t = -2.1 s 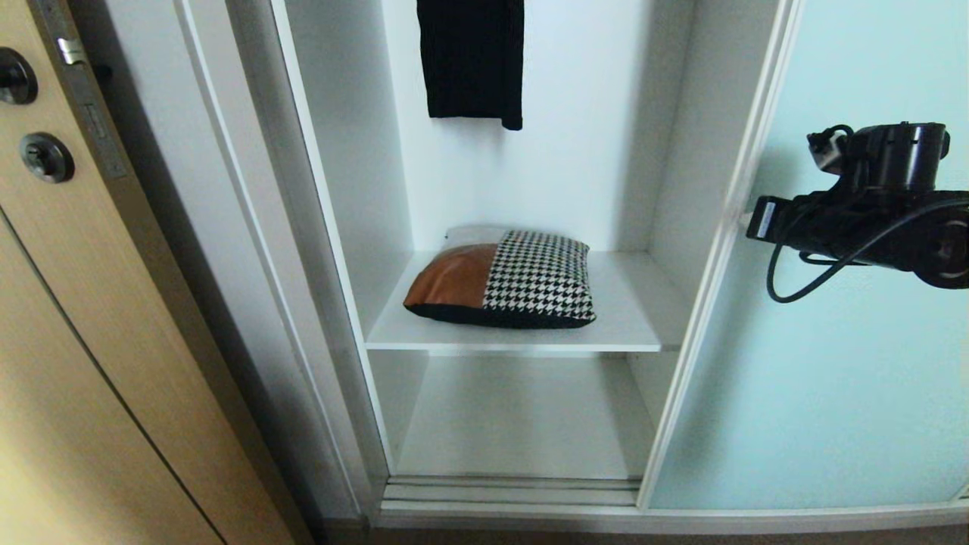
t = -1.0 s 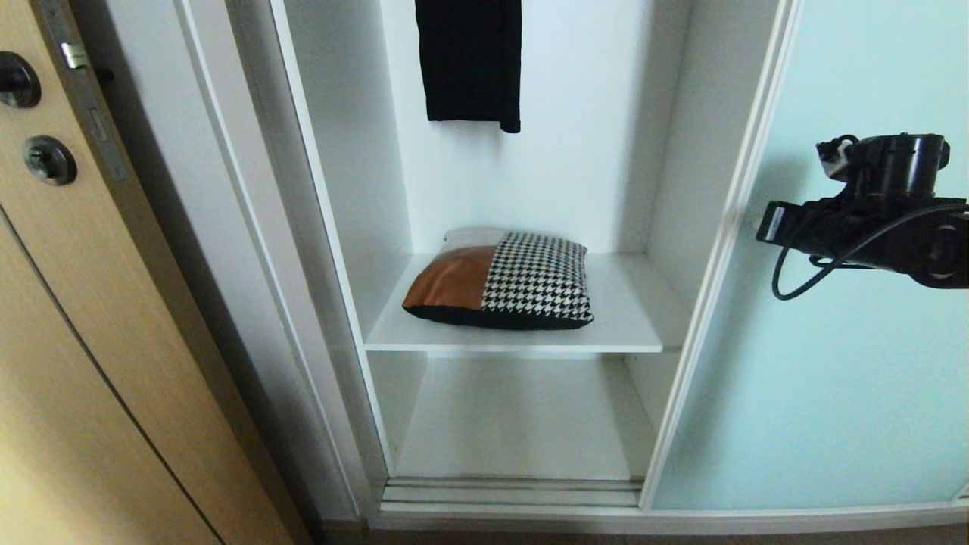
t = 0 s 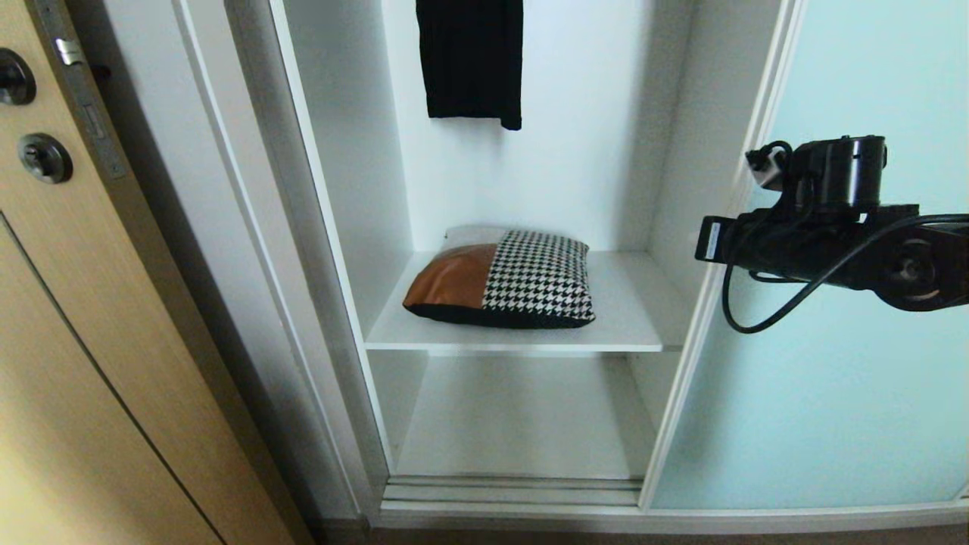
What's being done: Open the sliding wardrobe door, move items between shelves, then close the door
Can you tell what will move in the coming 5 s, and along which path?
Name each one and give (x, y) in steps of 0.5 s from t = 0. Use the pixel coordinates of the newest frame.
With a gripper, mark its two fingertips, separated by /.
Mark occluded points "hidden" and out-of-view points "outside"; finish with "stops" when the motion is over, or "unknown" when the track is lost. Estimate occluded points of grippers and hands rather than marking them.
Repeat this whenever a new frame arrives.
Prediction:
light blue sliding wardrobe door: (839, 279) (839, 279) (839, 279) (839, 279) (839, 279) (838, 278) (835, 277) (832, 275) (824, 272) (802, 266) (779, 259)
robot's right gripper: (691, 230)/(692, 230) (767, 215)/(768, 215) (762, 232)/(763, 232) (750, 232)/(751, 233) (753, 230)/(753, 231) (745, 234)/(746, 235) (737, 238)/(738, 239) (727, 242)/(728, 243) (696, 242)/(697, 242) (646, 242)/(647, 242) (672, 242)/(673, 243)

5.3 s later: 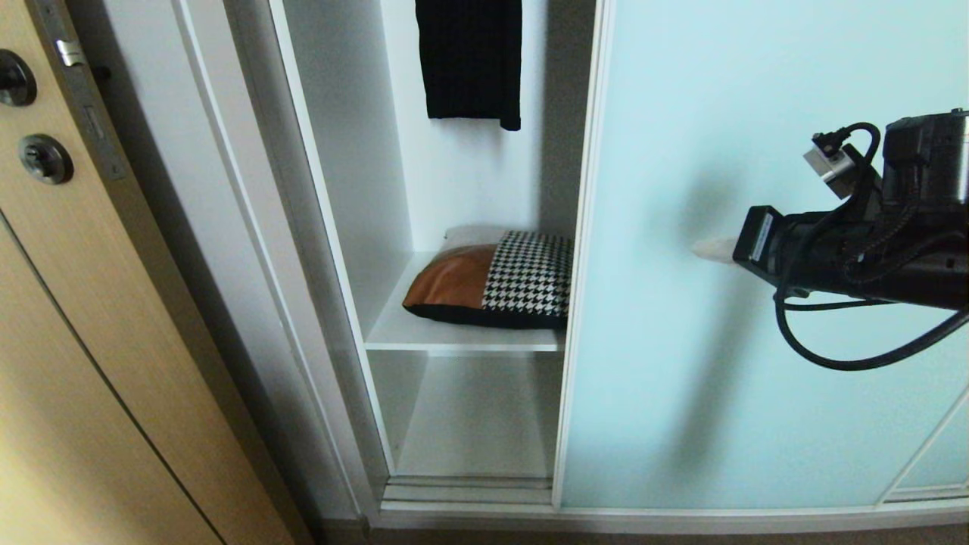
robot's left gripper: outside outside outside outside outside outside outside outside outside outside (193, 47)/(194, 46)
robot's right gripper: (696, 239)/(697, 240) (713, 244)/(714, 244) (790, 259)/(791, 259) outside outside outside outside stops

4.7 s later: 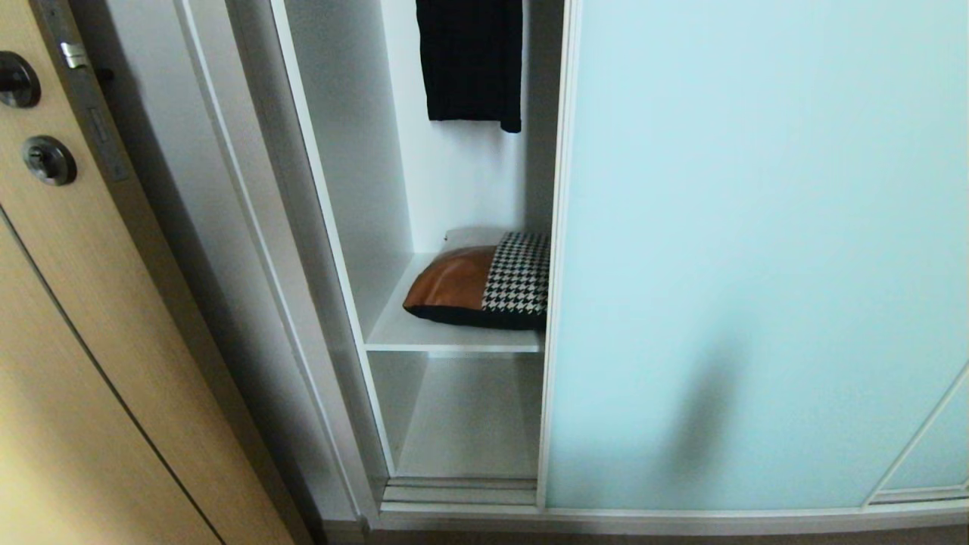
robot's left gripper: outside (312, 68)/(312, 68) (504, 150)/(505, 150) (562, 175)/(563, 175) (573, 184)/(574, 184) (578, 177)/(579, 177) (589, 196)/(590, 196) (589, 220)/(590, 220) (577, 235)/(578, 235) (579, 258)/(580, 259) (563, 263)/(564, 263)

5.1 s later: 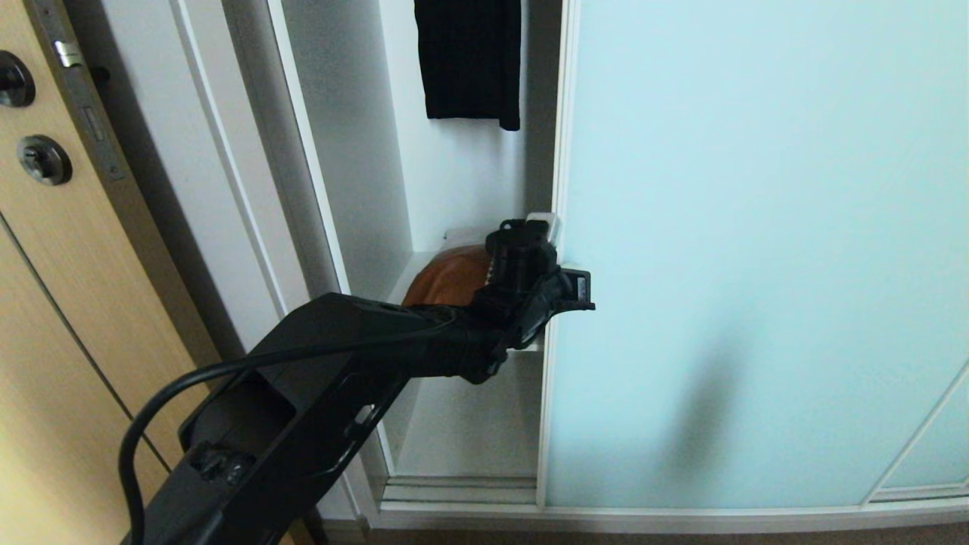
light blue sliding wardrobe door: (756, 251) (752, 251) (739, 247) (696, 239) (653, 234) (611, 230) (578, 230) (585, 230) (593, 230) stops
robot's left gripper: (563, 263)/(564, 264) (544, 252)/(545, 252) (518, 244)/(519, 244) (489, 227)/(490, 227) (458, 215)/(459, 215) (400, 185)/(401, 185) (346, 169)/(347, 168) (309, 160)/(311, 160) (289, 161)/(291, 161) (300, 174)/(301, 173) (312, 181)/(313, 181)

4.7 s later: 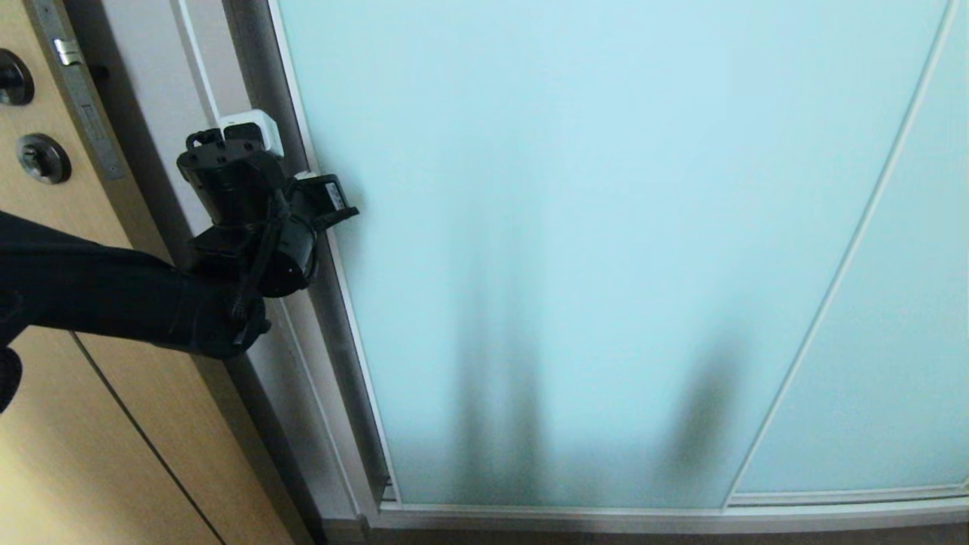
robot's left gripper: (304, 176)/(305, 175) (315, 189)/(316, 189) (315, 194)/(316, 194) (313, 195)/(314, 195) (304, 193)/(305, 193) (296, 189)/(298, 189) (279, 180)/(280, 180) (220, 160)/(222, 160) (37, 193)/(39, 193) outside outside

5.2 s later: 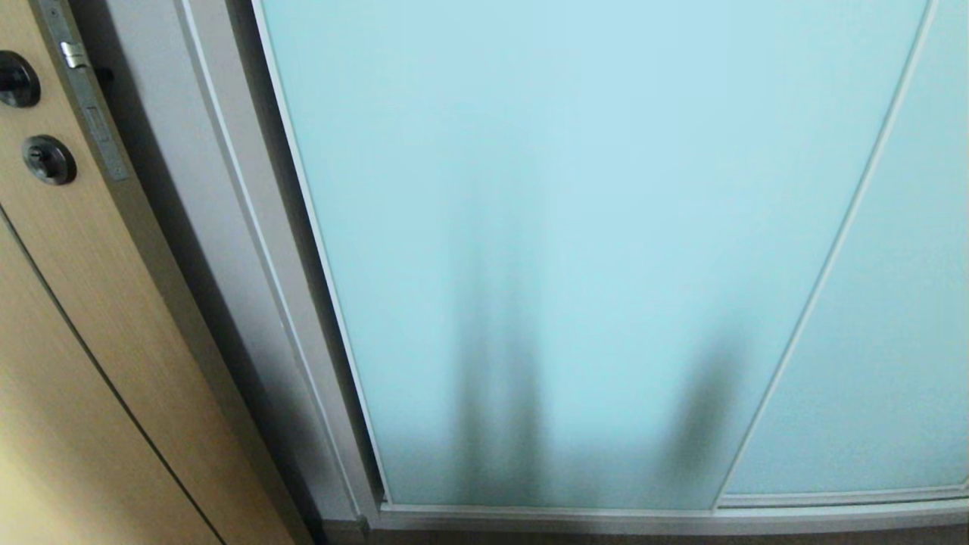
robot's left gripper: outside outside outside outside outside outside outside outside outside (99, 134)/(101, 134) (188, 160)/(189, 160)

